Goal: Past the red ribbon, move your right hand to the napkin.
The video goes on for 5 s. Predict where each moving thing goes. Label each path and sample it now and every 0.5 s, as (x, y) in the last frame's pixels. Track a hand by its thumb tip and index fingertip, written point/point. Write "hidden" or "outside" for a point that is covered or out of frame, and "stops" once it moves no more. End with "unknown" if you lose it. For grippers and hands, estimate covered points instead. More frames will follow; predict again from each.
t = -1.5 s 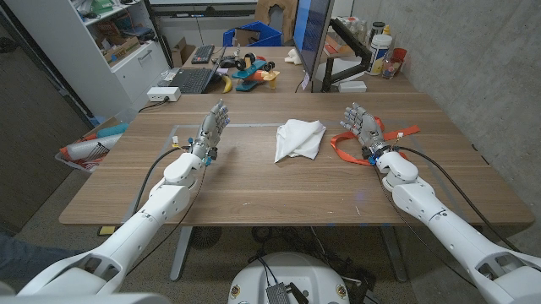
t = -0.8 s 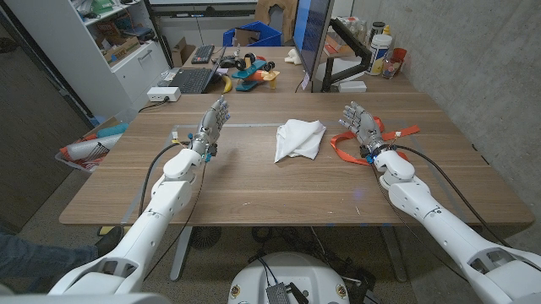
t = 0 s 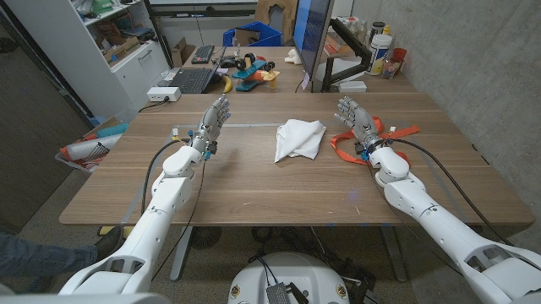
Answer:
right robot hand: (349, 108)/(346, 97) (346, 107)/(342, 96) (343, 105)/(338, 95) (340, 104)/(334, 94) (337, 103)/(330, 93) (333, 102)/(325, 92) (330, 100)/(323, 91) (327, 98)/(321, 89) (322, 96)/(316, 88) (312, 94)/(310, 87) (305, 94)/(305, 86)

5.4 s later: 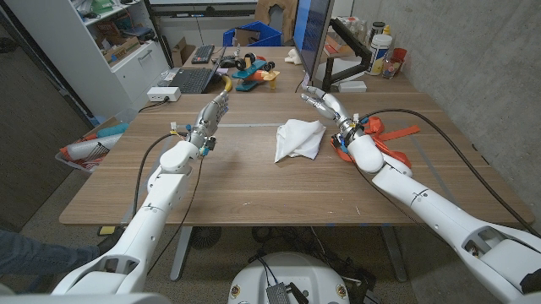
left robot hand: (217, 104)/(225, 91) (218, 104)/(227, 91) (220, 104)/(228, 91) (221, 104)/(230, 91) (222, 105)/(231, 92) (223, 105)/(231, 93) (224, 106)/(232, 93) (226, 105)/(234, 92) (227, 105)/(236, 92) stops
right robot hand: (301, 95)/(303, 86) (298, 98)/(303, 87) (297, 101)/(300, 89) (295, 103)/(298, 90) (292, 106)/(298, 94) (291, 110)/(297, 97) (290, 114)/(295, 100) (289, 118)/(294, 104) (288, 121)/(294, 107) (289, 123)/(294, 110) (289, 125)/(294, 112)

